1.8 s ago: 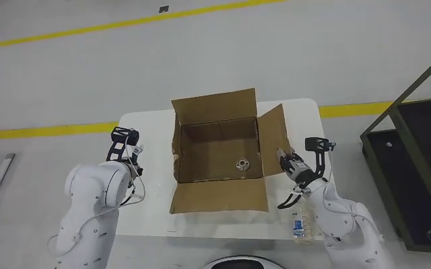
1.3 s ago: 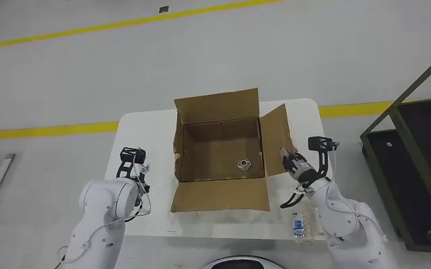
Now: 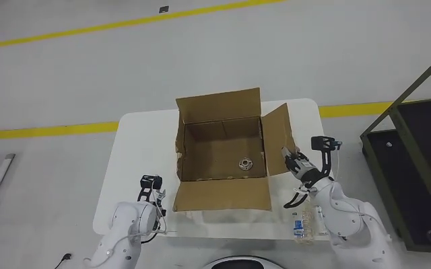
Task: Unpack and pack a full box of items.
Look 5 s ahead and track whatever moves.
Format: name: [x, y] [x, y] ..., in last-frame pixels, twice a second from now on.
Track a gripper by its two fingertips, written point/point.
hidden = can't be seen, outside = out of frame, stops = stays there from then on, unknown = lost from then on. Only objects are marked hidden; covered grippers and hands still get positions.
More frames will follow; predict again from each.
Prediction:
open cardboard box: [226, 151] [227, 151] [227, 151] [229, 152] [234, 159] [235, 167] stops
round metal flange: [246, 164] [246, 164] [246, 164] [248, 165] [253, 170] [253, 176] [253, 176] hidden hidden hidden hidden
robot's left gripper: [156, 210]/[159, 210] [159, 208]/[162, 208] [160, 210]/[165, 211] [145, 201]/[179, 207] [137, 194]/[174, 201] [138, 190]/[176, 198] stops
robot's right gripper: [281, 148]/[282, 148] [281, 149]/[281, 149] [281, 149]/[281, 149] [283, 149]/[283, 149] [291, 155]/[291, 155] [291, 158]/[297, 160] [291, 138]/[321, 133] [229, 161]/[257, 144] [238, 152]/[238, 152] [234, 149]/[234, 149] [235, 160]/[235, 160]

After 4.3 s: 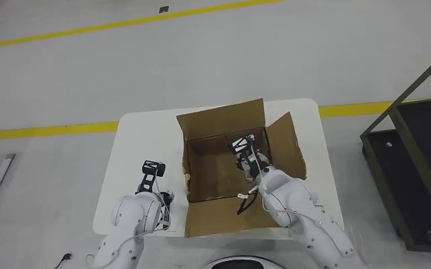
robot's right gripper: [238, 148]/[238, 148] [235, 160]/[235, 160] [235, 160]/[235, 160] [243, 165]/[243, 165] [237, 171]/[249, 165] [242, 174]/[258, 167] [242, 179]/[263, 170] [237, 182]/[259, 172] [235, 179]/[256, 170] [243, 179]/[257, 173] [242, 179]/[255, 174]

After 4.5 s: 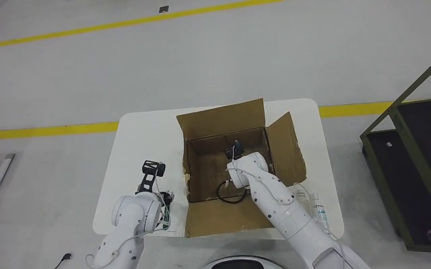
round metal flange: hidden hidden hidden hidden [247, 154] [255, 142] [308, 130] [327, 170] [323, 180] [316, 179] [309, 178]
robot's right gripper: [243, 179]/[257, 173] [242, 179]/[255, 174] [244, 177]/[249, 175] [243, 159]/[248, 158] [246, 160]/[252, 158] [248, 144]/[254, 141] [305, 125]/[313, 124] [331, 175]/[338, 175] [311, 178]/[317, 178] [303, 177]/[309, 177] [296, 175]/[315, 174]

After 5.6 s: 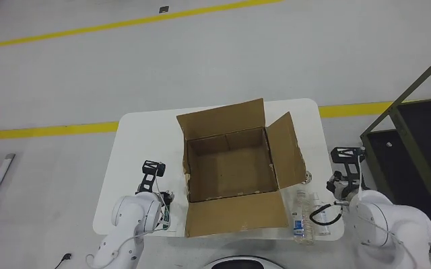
clear plastic water bottle: [303, 218] [302, 217] [302, 217] [302, 217] [302, 217] [302, 217] [301, 216] [300, 215] [300, 215] [319, 191] [326, 173]
robot's right gripper: [332, 178]/[332, 178] [330, 207]/[330, 207] [323, 216]/[324, 217] [293, 219]/[330, 224] [288, 220]/[319, 225] [283, 219]/[322, 225] [280, 217]/[316, 222] [278, 215]/[317, 220] [289, 213]/[307, 216] [317, 192]/[337, 198] [312, 167]/[328, 167]

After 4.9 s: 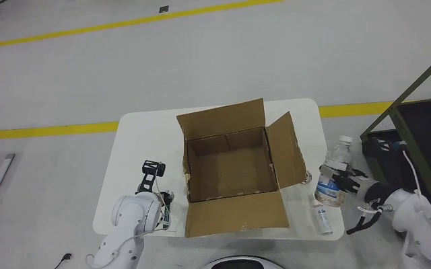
clear plastic water bottle: [334, 173] [293, 173] [277, 175] [250, 163] [215, 165] [214, 175] [213, 181] [210, 181] stops
robot's right gripper: [320, 168]/[337, 170] [276, 169]/[292, 166] [261, 175]/[279, 172] [243, 163]/[260, 160] [205, 165]/[220, 162] [203, 174]/[218, 171] [204, 181]/[220, 178] [196, 177]/[228, 171] [234, 142]/[262, 139] [325, 144]/[325, 144] [322, 203]/[323, 203]

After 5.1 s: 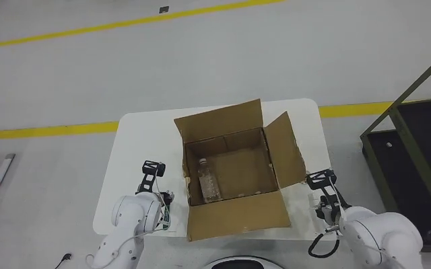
white spray bottle: [322, 215] [322, 215] [322, 215] [321, 215] [321, 215] [321, 215] [331, 198] [342, 181] [310, 172] [276, 167] [261, 166]
robot's right gripper: [321, 204]/[321, 204] [320, 206]/[321, 206] [320, 218]/[340, 213] [309, 221]/[338, 215] [311, 219]/[331, 215] [311, 221]/[331, 217] [312, 220]/[324, 217] [328, 191]/[341, 190] [307, 171]/[317, 166] [256, 173]/[265, 170] [256, 171]/[266, 168]

